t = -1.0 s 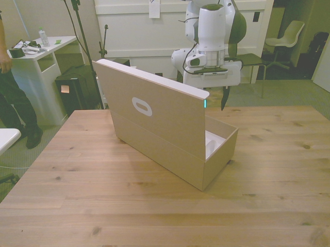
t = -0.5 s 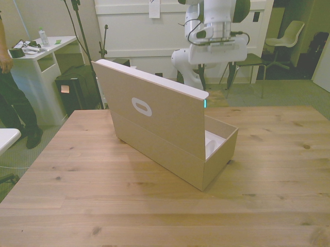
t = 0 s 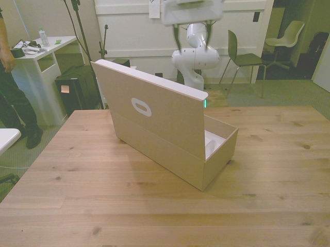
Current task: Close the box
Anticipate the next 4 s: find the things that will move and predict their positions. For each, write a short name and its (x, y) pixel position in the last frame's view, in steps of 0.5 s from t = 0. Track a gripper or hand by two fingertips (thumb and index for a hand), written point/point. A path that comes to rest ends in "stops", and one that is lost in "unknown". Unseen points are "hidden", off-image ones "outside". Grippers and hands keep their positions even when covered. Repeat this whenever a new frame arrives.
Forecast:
brown cardboard box with hinged lid: (164, 124) (163, 125) (161, 127) (159, 132) (158, 137) stops
robot gripper: (180, 52)/(206, 50) outside outside outside (62, 36)/(82, 34) (50, 56)/(68, 56) (34, 80)/(51, 83) (40, 108)/(58, 114) (67, 138)/(88, 147)
human hand: (4, 67)/(7, 73) (5, 66)/(9, 72) (6, 65)/(9, 70) (6, 63)/(9, 68) (5, 61)/(8, 65) (6, 59)/(9, 64) (8, 57)/(11, 62) (9, 56)/(12, 60) (9, 56)/(13, 60)

